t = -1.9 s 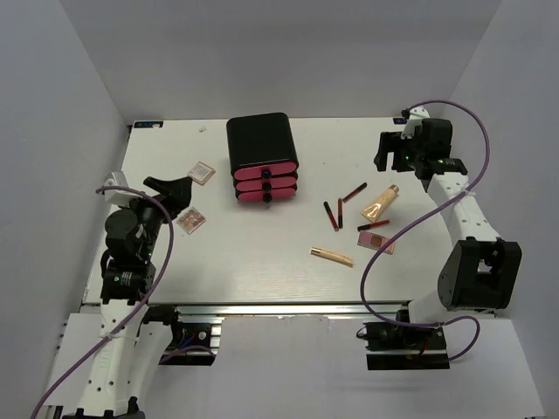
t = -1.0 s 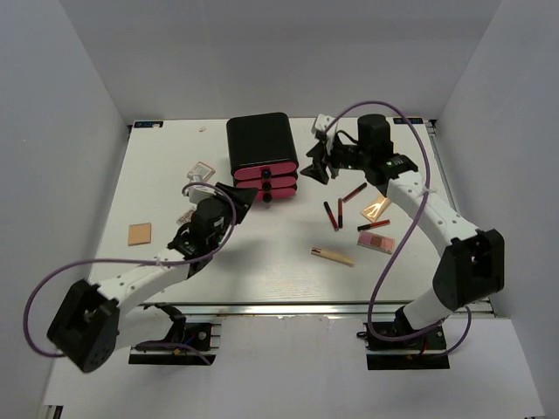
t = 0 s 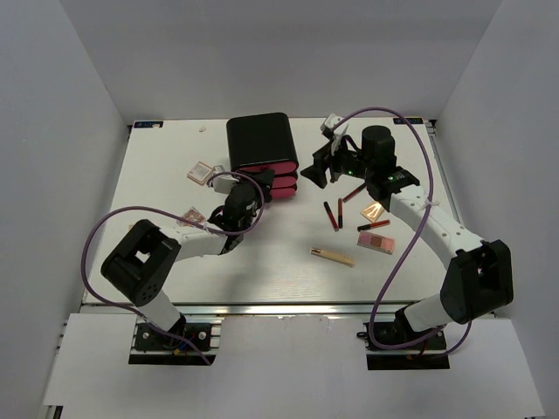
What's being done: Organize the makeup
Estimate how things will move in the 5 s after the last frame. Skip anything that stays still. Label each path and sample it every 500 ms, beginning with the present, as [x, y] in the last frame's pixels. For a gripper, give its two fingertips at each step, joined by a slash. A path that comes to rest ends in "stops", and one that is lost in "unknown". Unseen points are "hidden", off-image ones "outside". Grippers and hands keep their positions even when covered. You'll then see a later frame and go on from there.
pink drawer with black knob: [265, 161] [264, 160] [264, 162] [266, 169] [267, 176] stops
robot's left gripper: [267, 179]/[271, 169] [263, 176]/[266, 168] [263, 175]/[266, 169] [270, 189]/[272, 183] [272, 197]/[275, 190] [258, 202]/[261, 193] [173, 180]/[190, 159] [133, 185]/[156, 164] [137, 198]/[162, 176] [143, 207]/[168, 186] [147, 209]/[171, 187]
robot's right gripper: [301, 171]/[312, 155] [303, 170]/[315, 154] [304, 170]/[317, 154] [305, 172]/[317, 155] [304, 176]/[318, 157] [303, 179]/[316, 159] [251, 194]/[255, 174] [184, 239]/[196, 215] [181, 232]/[197, 214] [182, 227]/[199, 209] [191, 226]/[204, 210]

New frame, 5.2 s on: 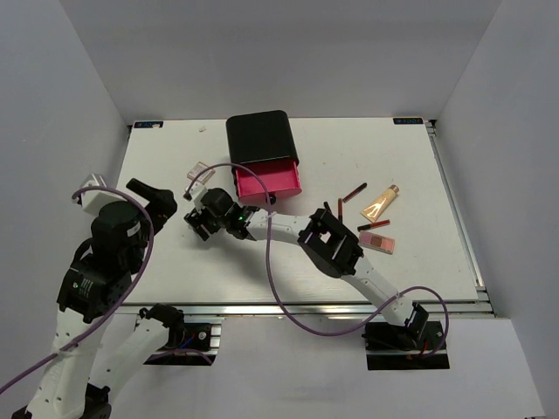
clear square multi-shade eyeshadow palette: hidden [211, 247] [211, 240] [232, 164] [275, 183] stops
tan square compact: hidden hidden hidden hidden hidden hidden hidden hidden [140, 234] [140, 235] [167, 216]
robot's left gripper: [147, 212]/[169, 190] [150, 225]/[170, 202] [151, 229]/[169, 206] [157, 223]/[175, 201] [163, 219]/[180, 197] [167, 223]/[185, 200] [159, 224]/[166, 211] [147, 257]/[150, 230] [142, 241]/[141, 217] [144, 247]/[144, 225] [158, 244]/[162, 224]
robot's right gripper: [196, 230]/[209, 214] [208, 249]/[218, 231] [207, 247]/[216, 226] [230, 171]/[248, 154] [260, 167]/[282, 159] [266, 179]/[291, 171] [279, 167]/[291, 157] [295, 181]/[311, 165] [306, 179]/[323, 165] [309, 177]/[327, 164] [312, 176]/[329, 163]

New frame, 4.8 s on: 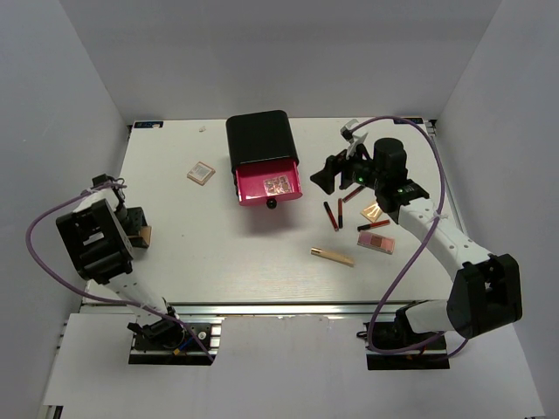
tan square compact: [140, 236] [203, 191] hidden [282, 184] stops
pink rectangular blush palette: [376, 242] [376, 242] [376, 242] [376, 242] [376, 242] [376, 242] [376, 242] [376, 242] [372, 243] [297, 191] [253, 178]
robot's left gripper: [145, 246]/[145, 228] [198, 206]/[209, 188] [262, 181]/[281, 172] [267, 185]/[290, 180] [268, 165]/[294, 159] [179, 174]/[196, 154] [195, 190]/[213, 172] [184, 193]/[200, 174] [178, 202]/[194, 182] [175, 205]/[191, 185] [177, 212]/[192, 191]
robot's right gripper: [311, 176]/[328, 163] [312, 176]/[329, 163] [313, 179]/[330, 166] [319, 176]/[339, 162] [326, 178]/[345, 164] [368, 204]/[375, 195] [371, 246]/[382, 227] [373, 250]/[382, 233] [373, 256]/[376, 243] [304, 202]/[301, 184] [251, 189]/[251, 173]

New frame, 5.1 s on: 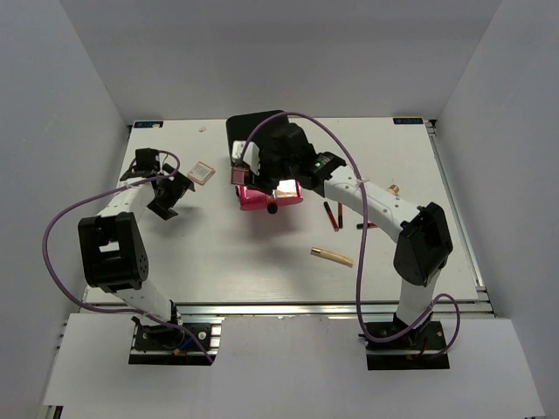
pink rectangular blush palette: [247, 177] [256, 166] [259, 191] [255, 194] stops
square compact with white label: [201, 173] [201, 173] [201, 173] [201, 173] [201, 173] [200, 174] [199, 176] [194, 181] [183, 178] [181, 176] [180, 175]
robot's left gripper: [177, 212]/[192, 191] [178, 212]/[193, 191] [178, 212]/[193, 191] [180, 198]/[194, 177] [193, 180]/[208, 163] [197, 183]/[214, 167] [192, 190]/[208, 176] [181, 199]/[201, 186] [172, 189]/[193, 181] [169, 185]/[192, 178] [167, 176]/[190, 175]
robot's right gripper: [248, 185]/[250, 169] [256, 169]/[269, 162] [245, 186]/[269, 178] [254, 177]/[258, 174] [303, 162]/[308, 159] [314, 167]/[319, 164] [320, 167]/[325, 164] stops

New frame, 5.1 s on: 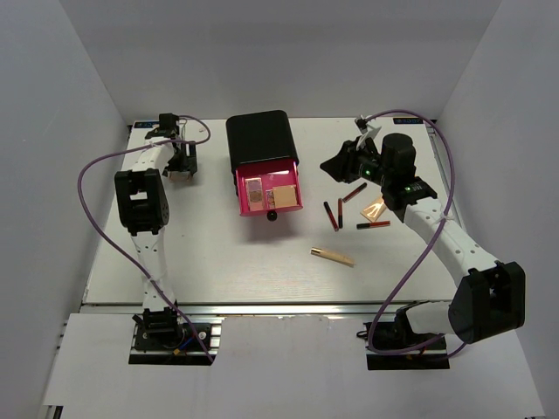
pink drawer with black knob: [269, 189] [269, 189] [269, 189] [269, 189] [269, 189] [269, 189] [269, 189] [269, 182] [268, 178] [269, 164] [269, 157]
square compact with white label: [180, 175] [181, 174] [196, 173] [254, 179] [260, 190] [260, 198] [260, 198] [261, 194] [260, 191] hidden hidden
robot's left gripper: [167, 176]/[190, 175] [172, 176]/[191, 173] [188, 182]/[205, 170] [252, 190]/[271, 182] [250, 185]/[276, 176] [245, 166]/[274, 159] [202, 106]/[225, 96] [223, 116]/[244, 109] [227, 116]/[244, 112] [222, 121]/[240, 118] [224, 124]/[242, 120]
robot's right gripper: [321, 164]/[326, 162] [321, 164]/[327, 161] [322, 162]/[327, 159] [320, 165]/[326, 162] [322, 164]/[328, 160] [313, 190]/[313, 189] [284, 233]/[284, 233] [283, 209]/[283, 209] [281, 204]/[281, 204] [283, 180]/[283, 180] [282, 173]/[282, 173]

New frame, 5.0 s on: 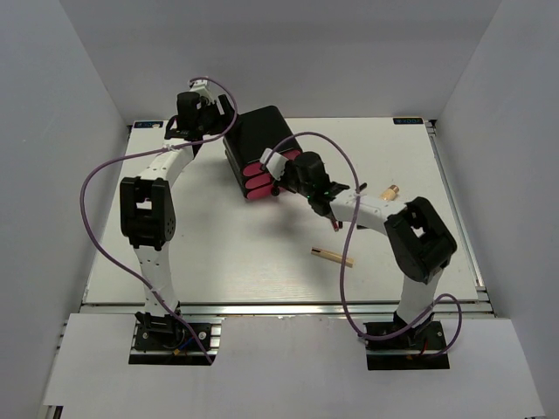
pink drawer with black knob: [268, 170] [269, 171] [269, 171] [269, 171] [269, 170] [278, 182] [282, 186] stops
slim beige tube with gold cap: [332, 257] [332, 257] [332, 257] [332, 257] [332, 257] [332, 257] [332, 257] [332, 257] [332, 257] [334, 249] [316, 219]
robot's left gripper: [224, 124]/[242, 120] [218, 122]/[238, 113] [179, 110]/[202, 97] [169, 155]/[192, 142] [170, 177]/[191, 162] [183, 186]/[202, 172] [227, 167]/[238, 164] [282, 174]/[299, 179] [254, 182]/[279, 187] [234, 189]/[261, 191] [228, 192]/[254, 193]
robot's right gripper: [281, 171]/[281, 171] [277, 193]/[288, 182] [275, 193]/[288, 190] [272, 181]/[284, 180] [271, 178]/[278, 178] [288, 202]/[295, 202] [289, 215]/[307, 207] [354, 212]/[357, 201] [324, 271]/[328, 245] [324, 248]/[327, 240] [308, 223]/[308, 223]

